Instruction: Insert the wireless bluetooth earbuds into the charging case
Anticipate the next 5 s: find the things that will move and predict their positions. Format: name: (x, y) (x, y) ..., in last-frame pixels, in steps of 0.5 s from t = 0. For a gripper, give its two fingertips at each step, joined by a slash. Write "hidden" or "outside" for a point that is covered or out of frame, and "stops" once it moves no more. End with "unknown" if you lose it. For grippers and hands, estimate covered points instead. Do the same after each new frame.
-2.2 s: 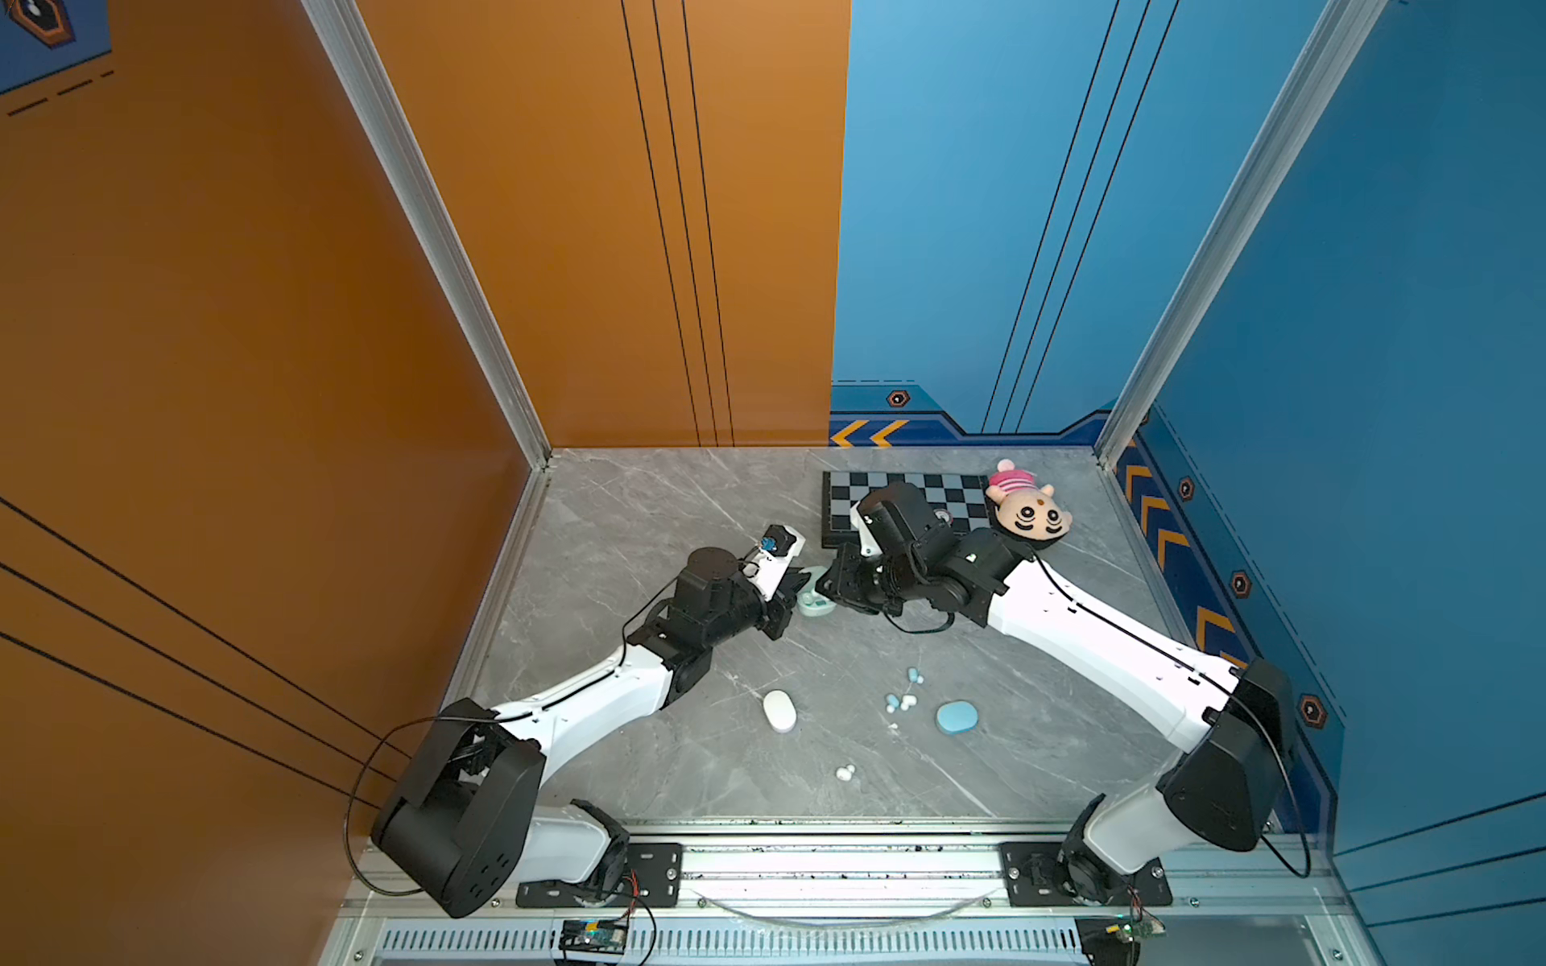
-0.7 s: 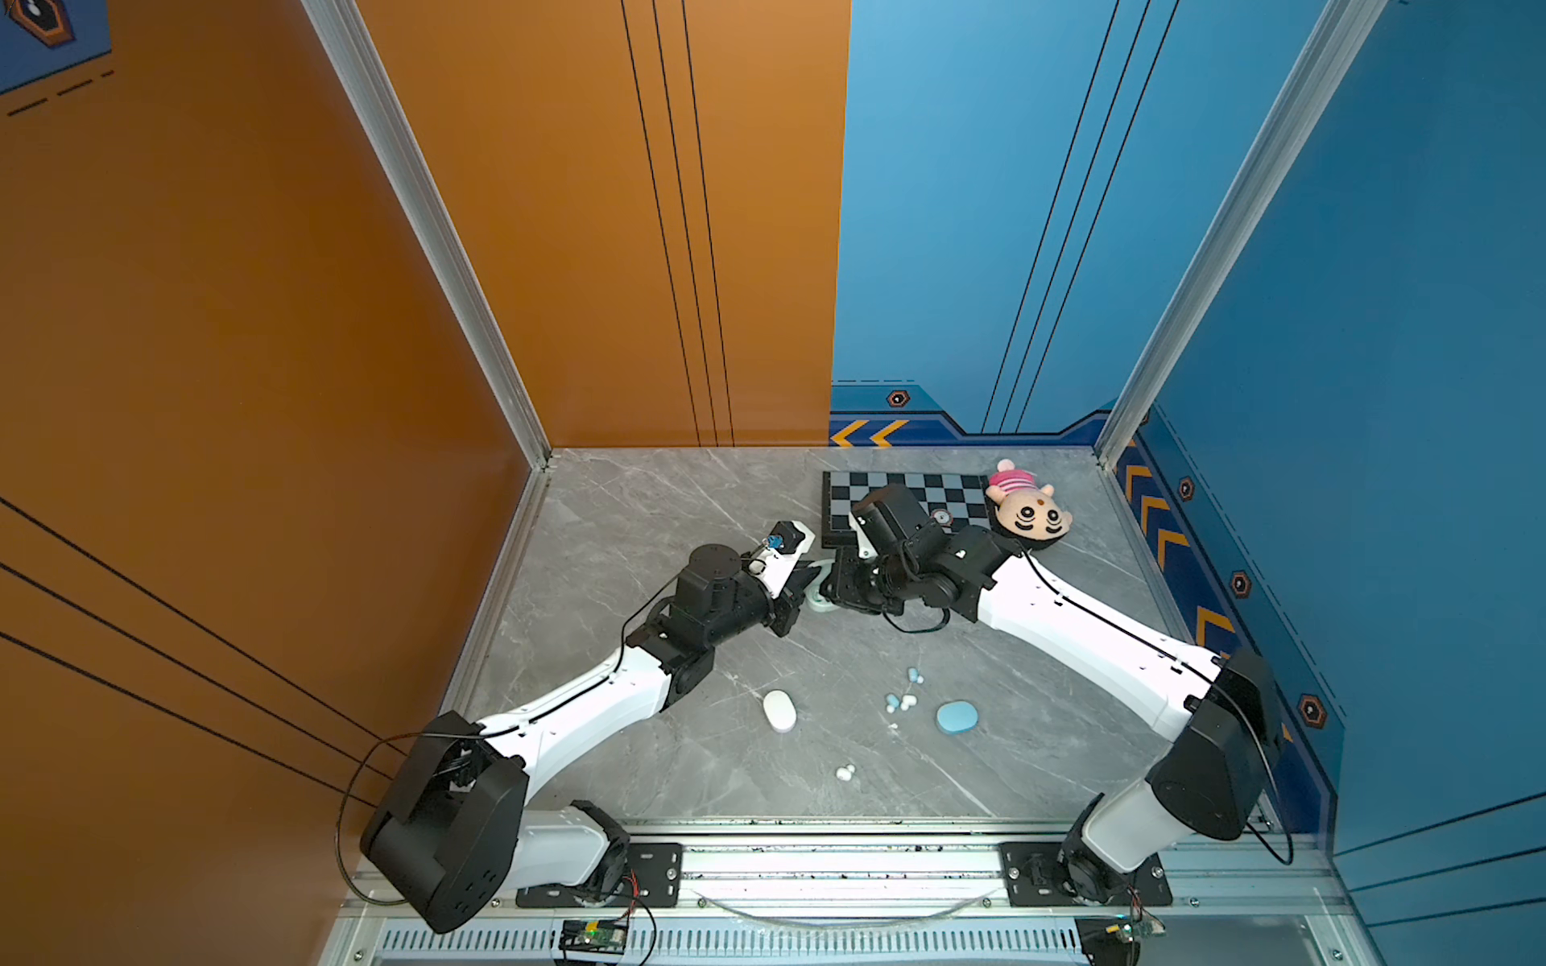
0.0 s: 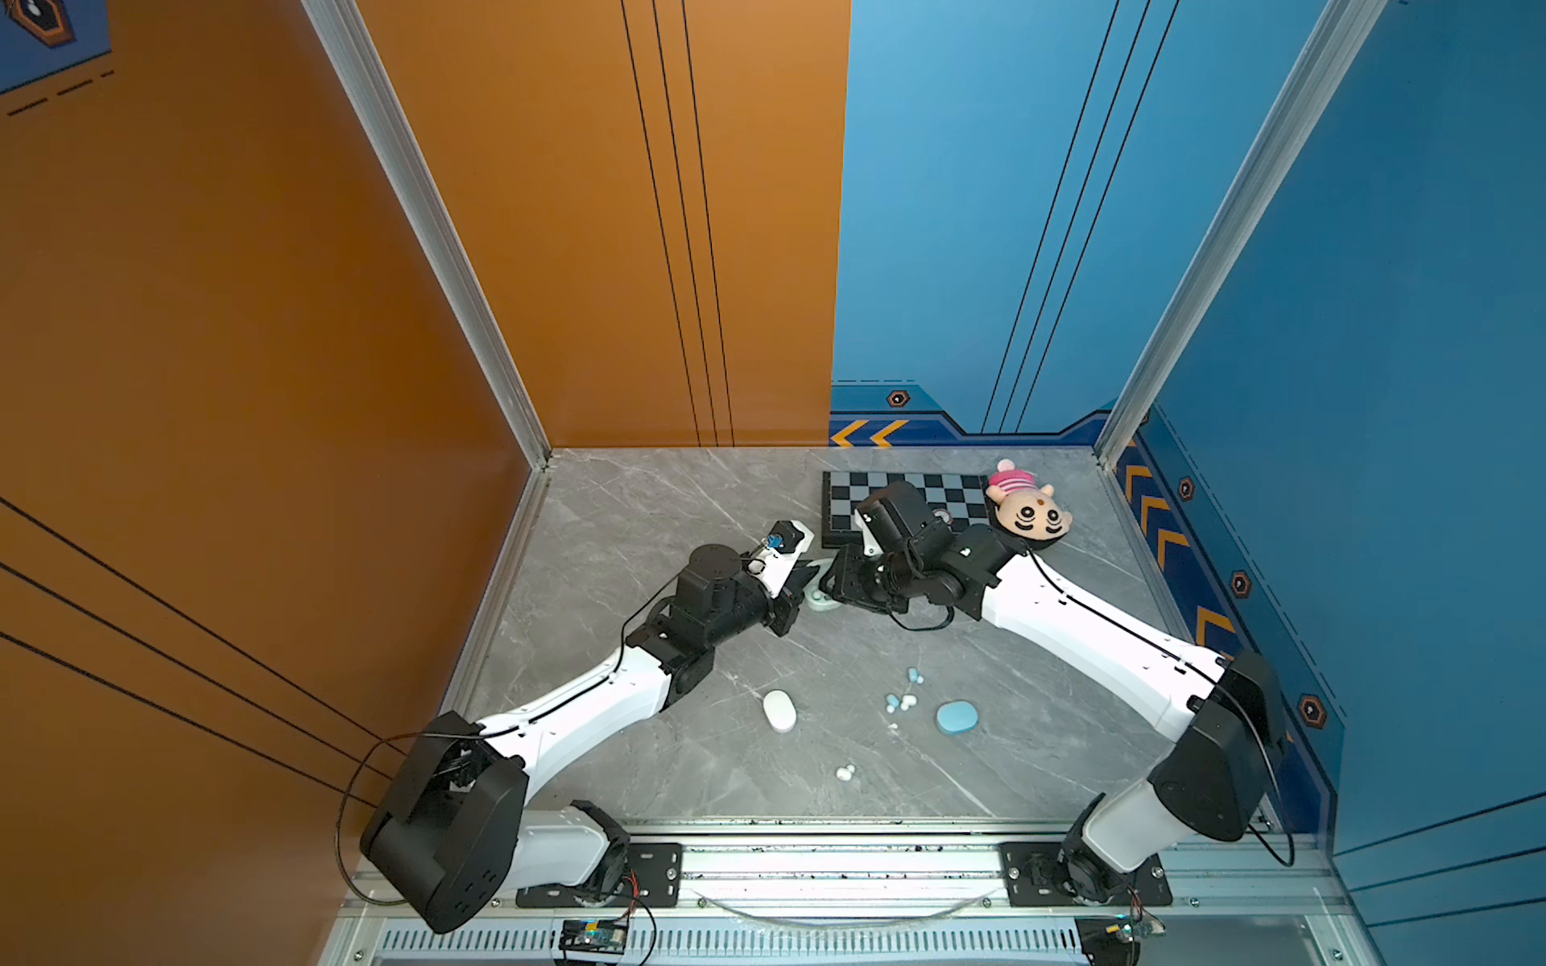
robot's left gripper: (814, 565)/(817, 569) (818, 558)/(821, 561) (824, 553)/(828, 556) (826, 551)/(830, 555) (828, 551)/(831, 555) (840, 586)/(843, 589) (833, 589)/(837, 591) (827, 585)/(840, 592) (809, 562)/(857, 595) (760, 566)/(809, 587) (701, 593)/(747, 589)
robot's right gripper: (822, 584)/(843, 591) (845, 556)/(865, 565) (840, 563)/(861, 571) (838, 566)/(859, 574) (897, 525)/(917, 537) (931, 582)/(953, 596) (925, 580)/(945, 594) (925, 578)/(947, 594) (919, 566)/(953, 589) (872, 563)/(920, 595) (827, 564)/(873, 596)

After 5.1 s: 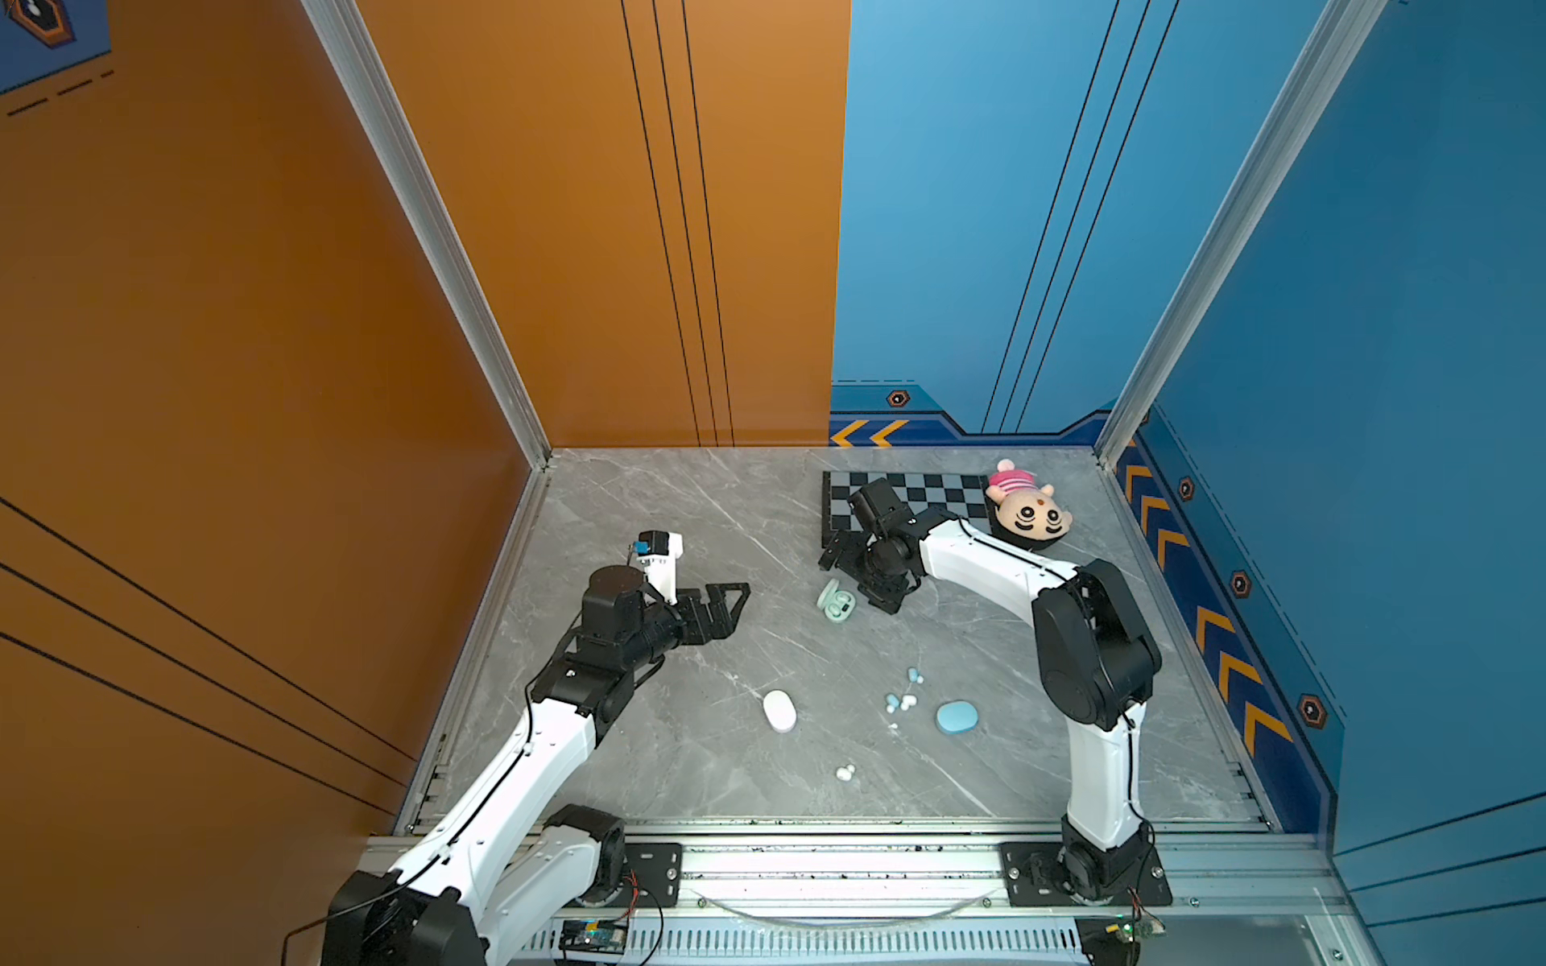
robot's left gripper: (701, 593)/(747, 589) (700, 590)/(747, 587) (704, 588)/(750, 586) (779, 602)/(815, 638) (825, 637)/(856, 696) (829, 638)/(859, 699) (825, 633)/(855, 697) (806, 630)/(841, 693) stops
robot's right gripper: (823, 567)/(869, 599) (829, 582)/(872, 612) (848, 585)/(892, 614) (925, 629)/(981, 645) (947, 717)/(1001, 747) (942, 702)/(983, 737) (919, 634)/(956, 616) (982, 750)/(970, 695) (967, 732)/(952, 683) (964, 735)/(952, 699) (958, 729)/(950, 703)

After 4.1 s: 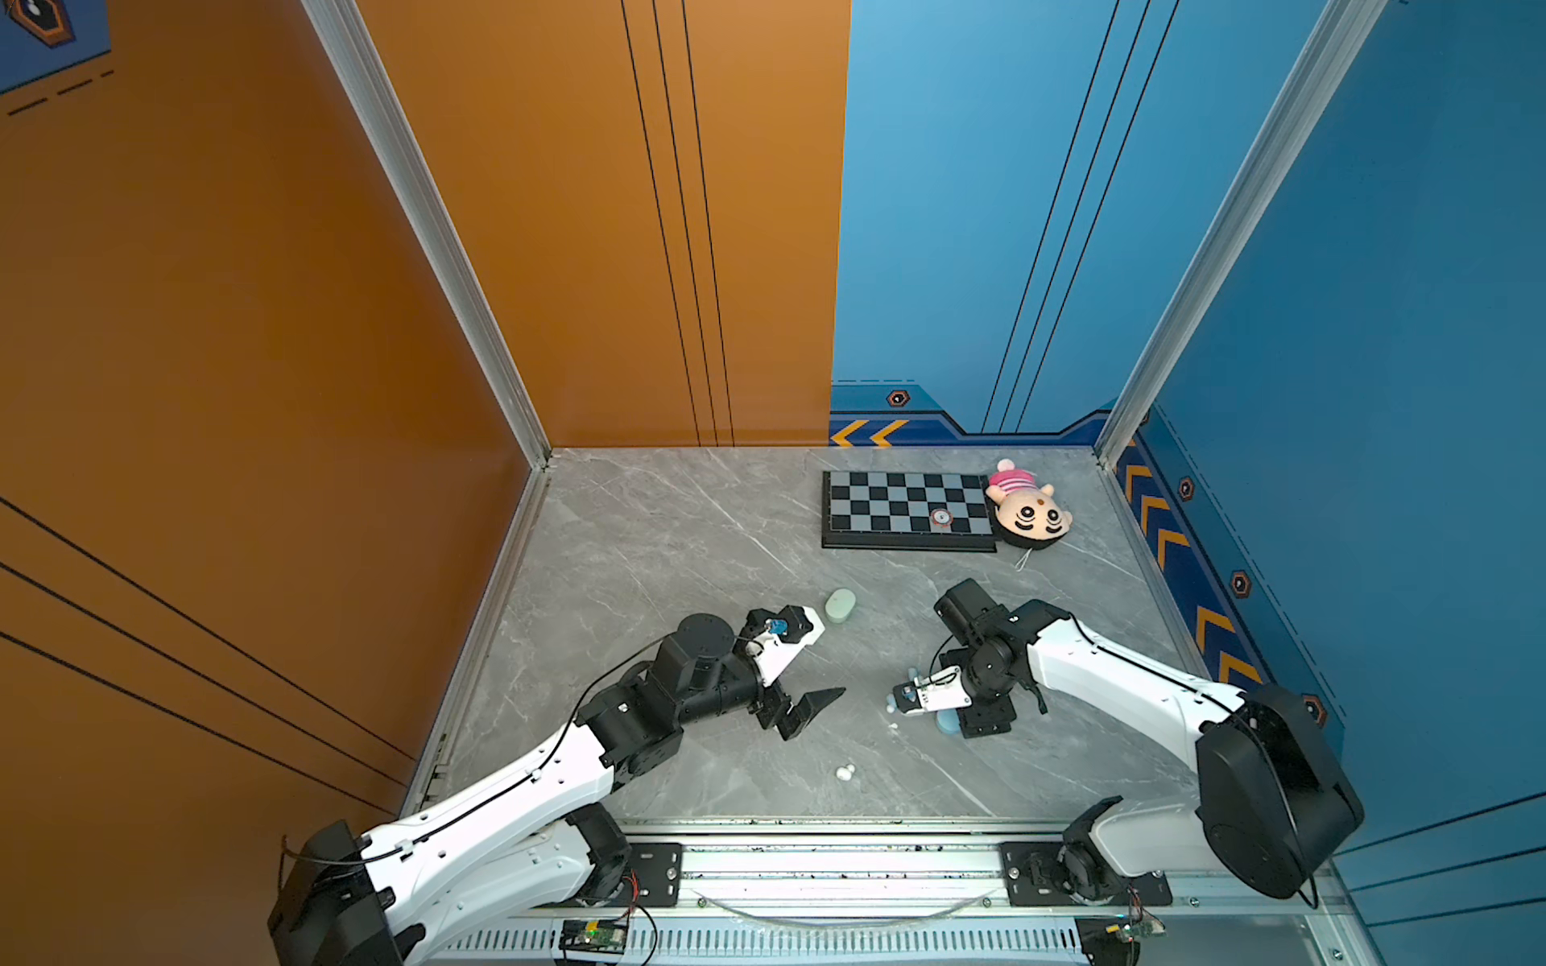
blue charging case: (957, 717) hidden hidden hidden hidden (855, 678) stops
robot's left gripper: (805, 627)/(841, 689) (804, 626)/(840, 688) (801, 623)/(838, 684) (739, 592)/(791, 641) (700, 605)/(755, 649) (701, 608)/(755, 650) (710, 598)/(763, 640) (742, 608)/(786, 656) (772, 632)/(804, 690) stops
robot's right gripper: (966, 733)/(951, 686) (963, 734)/(952, 698) (957, 729)/(949, 703) (902, 680)/(897, 653) (859, 690)/(854, 665) (856, 700)/(847, 640) (853, 645)/(867, 578) (877, 677)/(890, 633) (859, 679)/(863, 641) (855, 682)/(852, 642) (861, 692)/(856, 655)

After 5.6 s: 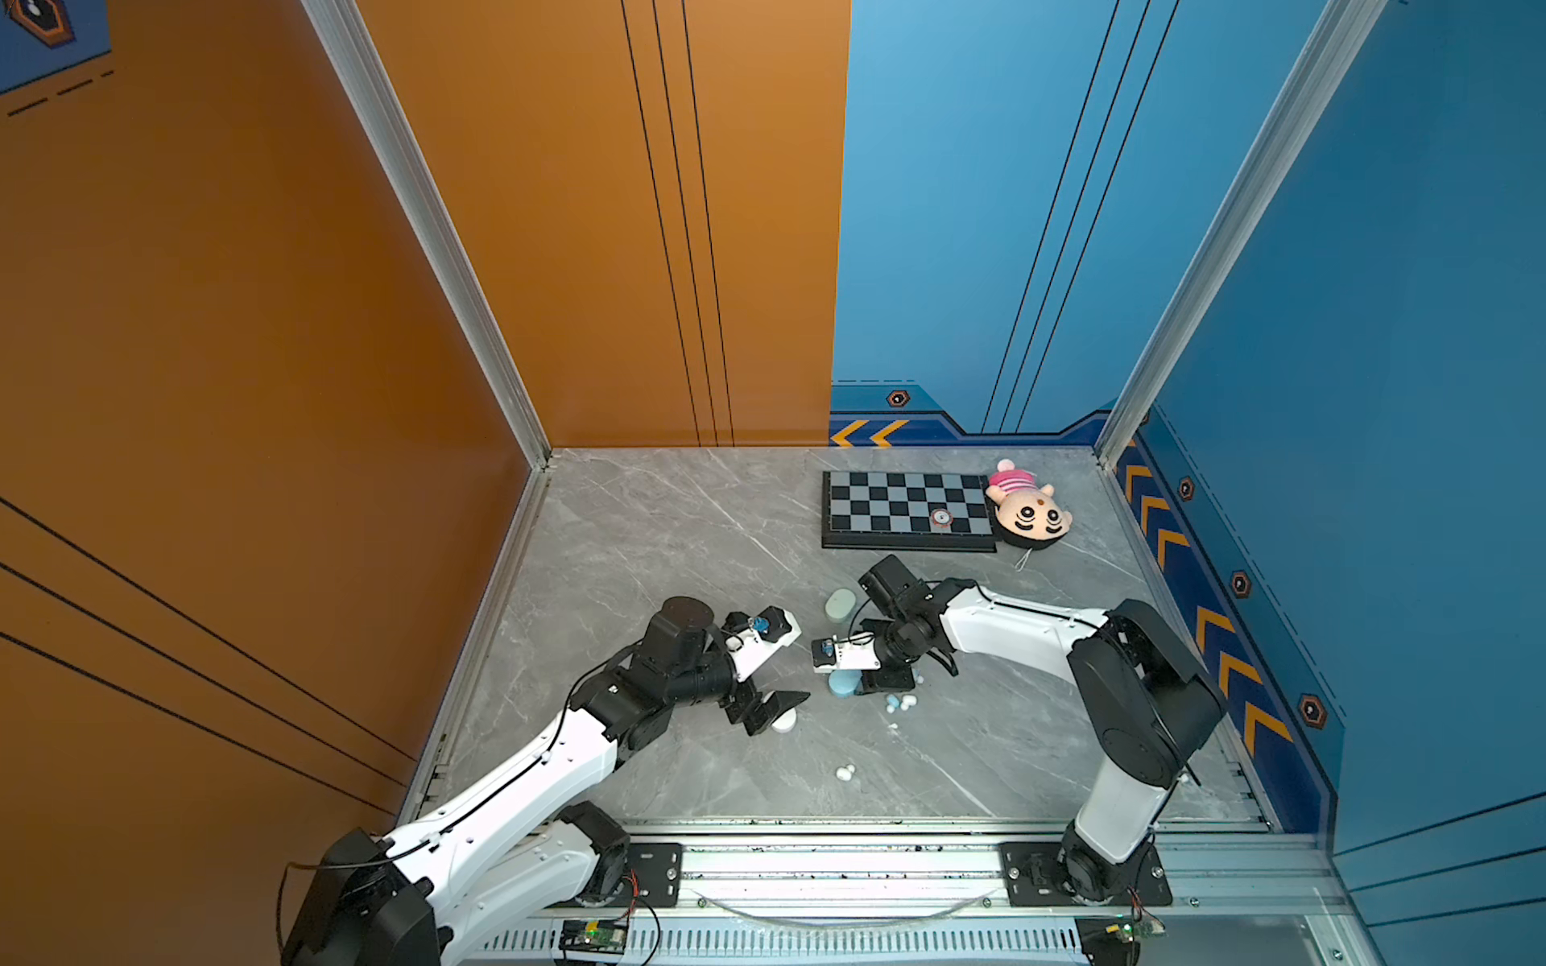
blue charging case: (848, 679) (841, 676) (839, 672) (843, 650) (843, 652) (843, 657) (843, 654) (841, 646) (850, 629) (857, 637) (855, 642)
robot's left gripper: (779, 637)/(807, 696) (778, 636)/(806, 695) (775, 635)/(804, 693) (774, 634)/(804, 694) (775, 634)/(804, 694) (775, 634)/(803, 694) (774, 633)/(803, 693) (773, 632)/(802, 692) (797, 620)/(820, 679) (825, 629)/(839, 684) (834, 627)/(846, 676)
robot's right gripper: (858, 693)/(853, 665) (851, 688)/(847, 665) (850, 684)/(848, 662) (853, 662)/(853, 640) (856, 665)/(856, 643) (856, 672)/(855, 644) (852, 669)/(851, 644) (849, 665)/(850, 643) (857, 634)/(859, 609) (869, 655)/(869, 628) (865, 658)/(864, 630)

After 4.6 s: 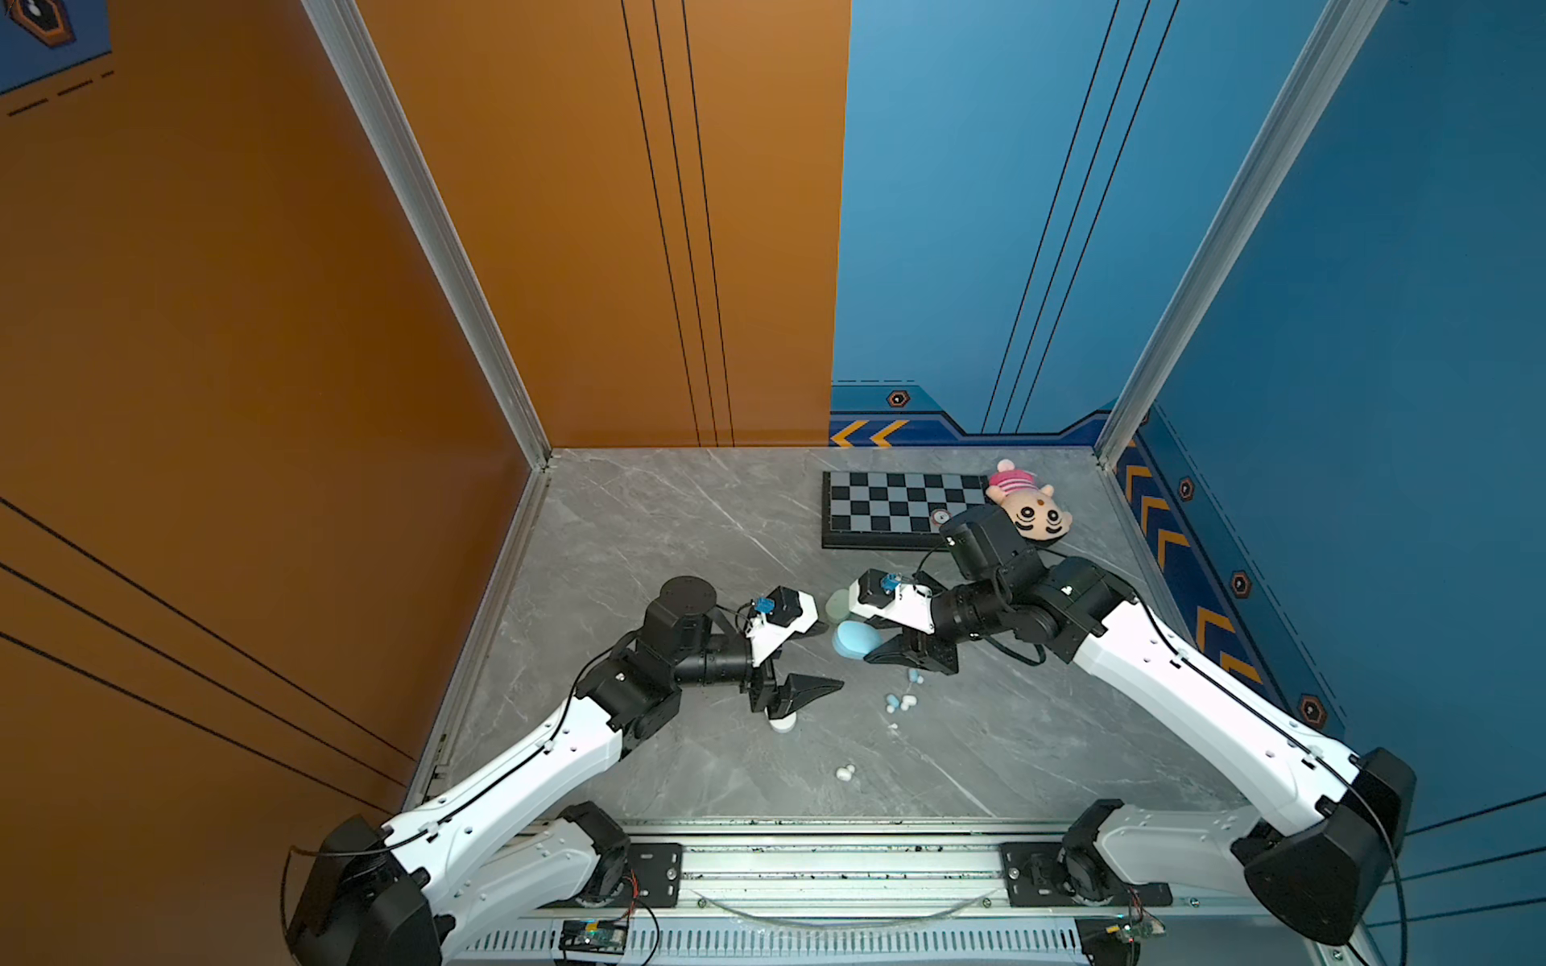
robot's left gripper: (828, 631)/(841, 684) (835, 627)/(847, 675) (839, 630)/(849, 670) (843, 639)/(849, 666) (843, 638)/(849, 665) (842, 632)/(849, 659) stops
robot's right gripper: (867, 656)/(867, 629) (865, 660)/(865, 632) (862, 662)/(861, 634) (860, 665)/(859, 637) (859, 665)/(860, 636) (856, 657)/(859, 620) (858, 645)/(863, 609) (856, 633)/(862, 596) (858, 626)/(865, 594) (860, 630)/(867, 602) (867, 613)/(868, 608)

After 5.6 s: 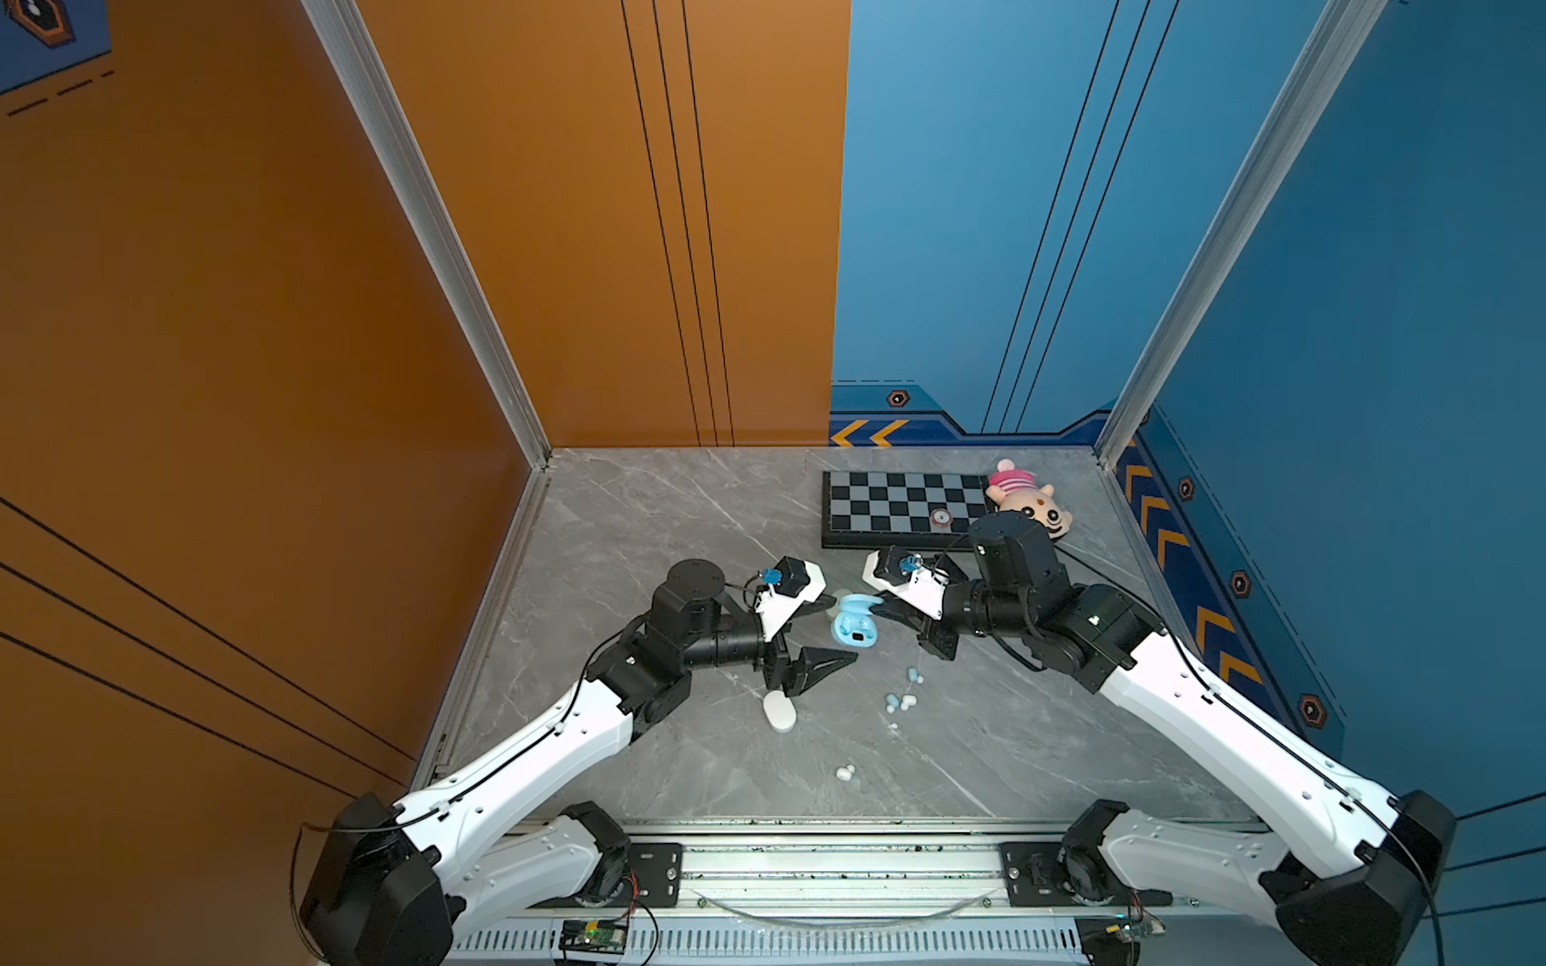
blue charging case: (855, 623) (855, 625) (851, 630) (842, 629) (832, 628) (827, 634) (824, 639) (824, 637) (824, 634) (830, 626) (841, 616)
blue earbud: (916, 676) (916, 676) (916, 676) (916, 676) (916, 676) (916, 676) (916, 676) (916, 676) (916, 676) (913, 647) (908, 604)
robot's left gripper: (836, 604)/(855, 657) (831, 586)/(851, 634) (848, 602)/(853, 615) (842, 596)/(845, 601) (822, 599)/(825, 604) (816, 609)/(819, 613) (814, 615)/(817, 619) (814, 614)/(817, 618) (812, 611)/(815, 616) (813, 611)/(816, 616) (839, 587)/(843, 590)
robot's right gripper: (872, 608)/(874, 602) (870, 611)/(871, 605) (866, 615)/(867, 610) (868, 612)/(873, 596) (915, 565)/(937, 557) (913, 638)/(936, 638) (905, 671)/(928, 667) (903, 676)/(921, 671) (908, 674)/(914, 672) (904, 643)/(911, 643) (893, 587)/(898, 589)

